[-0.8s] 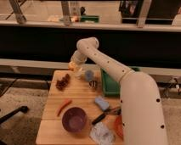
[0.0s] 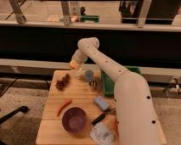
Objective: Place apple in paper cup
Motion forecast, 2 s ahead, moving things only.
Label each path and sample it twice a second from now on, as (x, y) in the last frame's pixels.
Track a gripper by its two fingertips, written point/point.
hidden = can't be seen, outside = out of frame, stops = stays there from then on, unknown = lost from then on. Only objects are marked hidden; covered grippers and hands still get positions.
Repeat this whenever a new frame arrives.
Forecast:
robot's right gripper: (73, 64)/(73, 64) (74, 65)/(74, 64) (74, 66)/(73, 63) (76, 70)/(72, 59) (77, 72)/(72, 57)

